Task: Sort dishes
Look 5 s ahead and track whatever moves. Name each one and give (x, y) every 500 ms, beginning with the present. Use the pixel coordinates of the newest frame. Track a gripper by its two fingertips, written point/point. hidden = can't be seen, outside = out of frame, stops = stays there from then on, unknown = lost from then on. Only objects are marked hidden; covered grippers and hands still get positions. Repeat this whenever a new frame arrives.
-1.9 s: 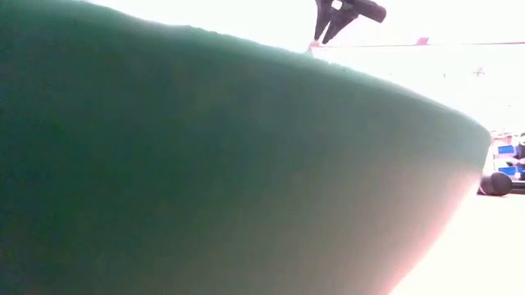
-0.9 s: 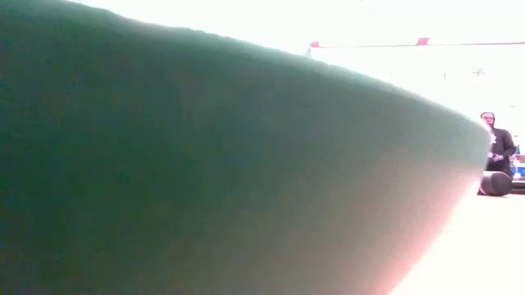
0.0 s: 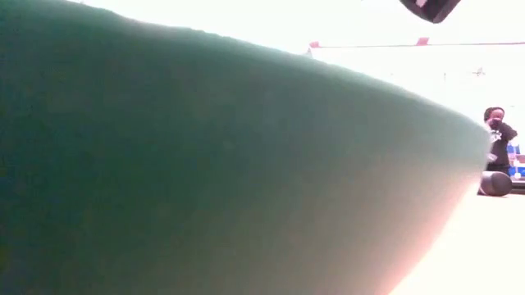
green bowl: (209, 164) (209, 164) (219, 158) (233, 151) (238, 141) (239, 135) (250, 144) (255, 146) (259, 147) stops
robot's right gripper: outside (413, 15)/(410, 19) (402, 63)/(398, 68) (310, 50)/(305, 80) (295, 89)/(301, 128) (316, 130)/(313, 153) (325, 156)/(326, 173) (326, 168)/(334, 191) (357, 183)/(366, 212) (374, 189)/(384, 224) (347, 184)/(355, 209)

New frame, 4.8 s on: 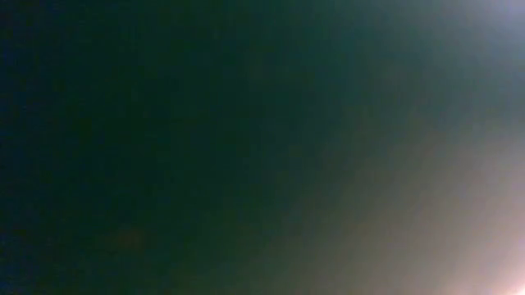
robot's left gripper: outside (7, 174)/(15, 168) (16, 164)/(26, 153) outside (15, 135)/(24, 111) (67, 82)/(88, 41) (91, 58)/(103, 33) (67, 69)/(81, 45) (56, 128)/(89, 104) (80, 151)/(129, 124) (99, 177)/(148, 155)
robot's right gripper: (364, 180)/(369, 216) (335, 192)/(341, 201) (331, 194)/(331, 194) (329, 185)/(329, 185) (332, 187)/(332, 187) (331, 185)/(331, 185) (318, 174)/(321, 177) (351, 186)/(352, 194) (348, 216)/(348, 216) (350, 220)/(350, 220) (339, 241)/(339, 241)

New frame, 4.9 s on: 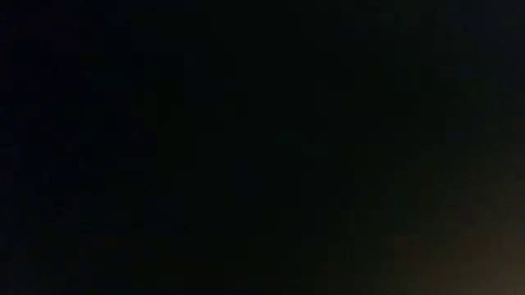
robot's left gripper: (99, 173)/(149, 151) (117, 164)/(164, 140) (139, 128)/(176, 105) (143, 123)/(161, 112) (144, 122)/(160, 113) (152, 115)/(167, 105) (122, 135)/(138, 127) (111, 167)/(127, 160) (114, 201)/(131, 196) (134, 195)/(151, 188) (146, 188)/(164, 181)
robot's right gripper: (344, 233)/(344, 233) (327, 241)/(327, 241) (309, 225)/(309, 225) (300, 218)/(300, 218) (296, 198)/(297, 198) (297, 162)/(298, 165) (355, 158)/(356, 167) (387, 143)/(392, 162) (379, 129)/(389, 163) (357, 141)/(370, 169) (358, 174)/(366, 187)

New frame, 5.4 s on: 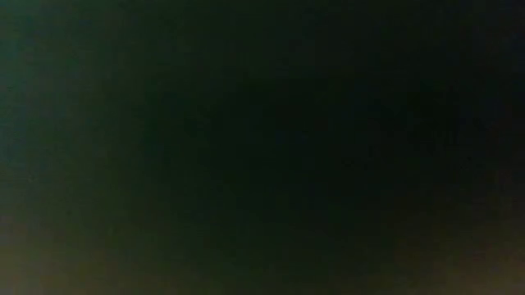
green bowl: (262, 147) (262, 147) (262, 160) (275, 266) (273, 277) (271, 287) (271, 291) (271, 286) (279, 257) (293, 215) (295, 206)
orange plate with white flower: hidden hidden hidden (308, 201) (299, 202) (291, 204) (290, 199) (305, 185) (317, 157) (323, 122) (311, 91)
robot's left gripper: (153, 189)/(171, 182) (172, 188)/(190, 181) (191, 153)/(209, 145) (185, 91)/(202, 83) (144, 87)/(158, 83) (117, 101)/(131, 99) (107, 100)/(121, 96) (126, 56)/(139, 49) (130, 14)/(143, 4) outside outside
robot's right gripper: (350, 189)/(360, 210) (331, 194)/(337, 205) (324, 188)/(325, 190) (322, 163)/(323, 164) (339, 158)/(339, 159) (347, 156)/(347, 157) (362, 121)/(361, 123) (362, 121)/(362, 122) (349, 104)/(349, 105) (342, 67)/(342, 68) (340, 46)/(340, 46)

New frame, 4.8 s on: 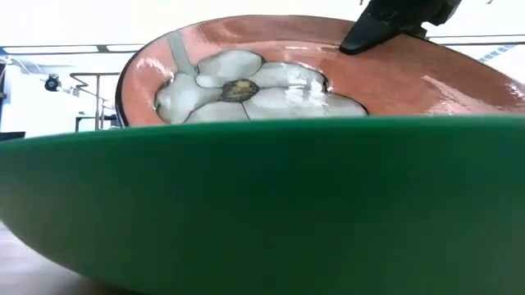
orange plate with white flower: (322, 108) (295, 66) (299, 39) (302, 18) hidden hidden hidden hidden hidden hidden hidden
robot's right gripper: (344, 57)/(344, 57) (333, 22)/(333, 22) outside outside outside outside outside outside outside outside outside

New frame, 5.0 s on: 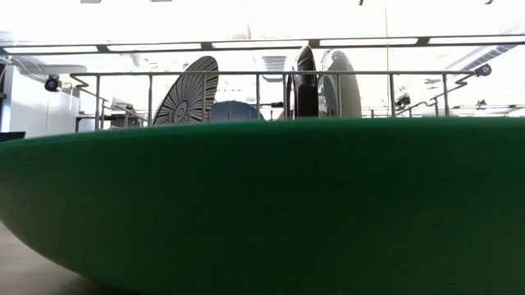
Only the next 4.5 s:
orange plate with white flower: hidden hidden hidden hidden (216, 0) (214, 0) (216, 0) (220, 1) (224, 2) (229, 6)

